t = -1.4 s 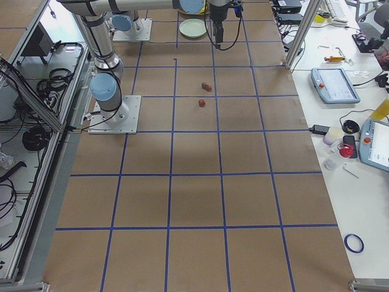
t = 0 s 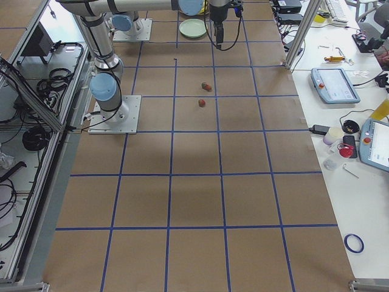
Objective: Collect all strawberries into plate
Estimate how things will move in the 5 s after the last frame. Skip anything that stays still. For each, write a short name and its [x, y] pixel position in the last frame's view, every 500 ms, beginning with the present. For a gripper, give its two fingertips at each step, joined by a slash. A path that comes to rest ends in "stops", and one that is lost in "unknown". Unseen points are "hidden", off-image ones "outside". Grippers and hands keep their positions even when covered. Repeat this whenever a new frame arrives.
red strawberry: [202, 103] [202, 103] [202, 103] [202, 103] [202, 103] [202, 103] [202, 103] [202, 103] [202, 103] [202, 103] [209, 93]
robot's right gripper: [217, 36]/[219, 48] [216, 36]/[219, 48] [216, 36]/[218, 48] [216, 37]/[218, 48] [213, 47]/[215, 58] [209, 68]/[211, 80] [207, 88]/[210, 100] [203, 93]/[206, 105] [201, 95]/[204, 106] [201, 100]/[203, 105] [207, 97]/[207, 101]

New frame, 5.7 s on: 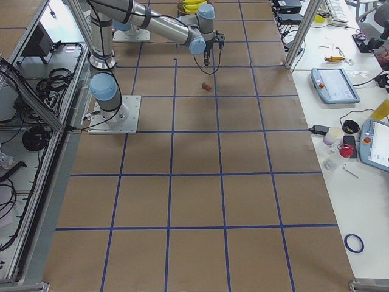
red strawberry: [207, 64] [204, 62] [200, 60] [198, 59] hidden hidden hidden hidden hidden [198, 59] [198, 59]
red strawberry: [208, 88] [208, 88] [208, 88] [208, 88] [208, 88] [208, 88] [208, 88] [208, 88] [205, 77] [200, 58] [195, 53]
robot's right gripper: [207, 61]/[206, 65] [199, 56]/[199, 59] [200, 52]/[199, 60] [211, 60]/[208, 70] [210, 76]/[204, 86] [210, 83]/[203, 91] [209, 86]/[204, 91] [210, 87]/[206, 91] [215, 80]/[213, 84] [208, 55]/[207, 59] [192, 50]/[191, 54]

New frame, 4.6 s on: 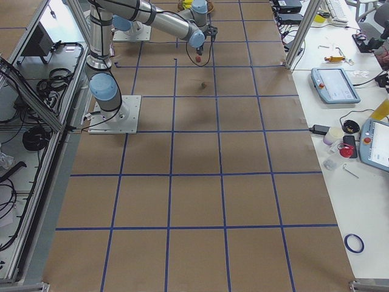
red strawberry: [199, 52] [193, 53] [189, 53] hidden hidden hidden hidden hidden [189, 53] stops
dark red-green strawberry: [204, 85] [204, 85] [204, 85] [204, 85] [204, 85] [204, 85] [204, 78] [204, 63] [203, 50] [200, 52] [201, 52]
robot's right gripper: [202, 51]/[201, 55] [191, 51]/[190, 54] [193, 46]/[192, 55] [203, 59]/[200, 69] [202, 74]/[201, 84] [202, 79]/[202, 88] [204, 83]/[204, 87] [211, 68]/[210, 72] [204, 48]/[203, 51] [200, 49]/[199, 53] [201, 44]/[200, 53]

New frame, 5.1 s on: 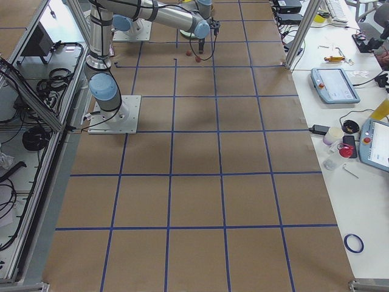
robot's left gripper: outside/[207, 1] outside/[207, 1] outside/[208, 1] outside/[207, 1] outside/[208, 2] outside/[206, 5] [208, 7]/[208, 15] [206, 27]/[207, 36] [202, 41]/[204, 49] [201, 46]/[202, 52] [205, 43]/[205, 46]
robot's right gripper: [202, 44]/[201, 53] [210, 58]/[211, 69] [211, 59]/[212, 72] [209, 43]/[211, 56] [214, 39]/[216, 52] stops

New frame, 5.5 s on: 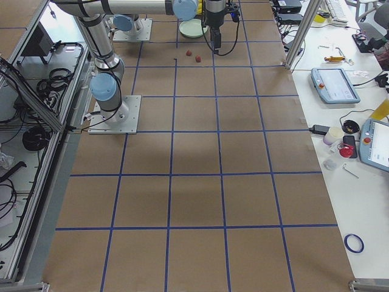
robot's left gripper: [204, 23]/[204, 27] [194, 22]/[194, 27] [199, 27]/[199, 36] [195, 43]/[196, 51] [193, 49]/[194, 54] [191, 52]/[191, 53] [191, 51]/[191, 52] [191, 50]/[191, 52] [188, 49]/[189, 53] [186, 51]/[186, 54] [190, 43]/[190, 46]

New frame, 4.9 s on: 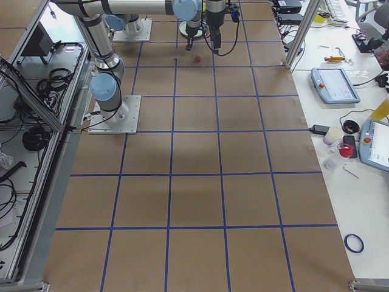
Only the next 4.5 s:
red strawberry: [198, 59] [198, 59] [198, 59] [198, 59] [198, 59] [198, 59] [196, 49] [194, 37] [192, 29] [192, 29]
red strawberry: [188, 48] [188, 42] [189, 37] [190, 33] stops
robot's left gripper: [189, 45]/[189, 49] [194, 28]/[193, 31] [194, 25]/[193, 32] [200, 37]/[200, 45] [200, 49]/[201, 57] [198, 54]/[198, 61] [200, 53]/[200, 56] [201, 30]/[200, 34] [194, 24]/[193, 28] [202, 21]/[200, 29]

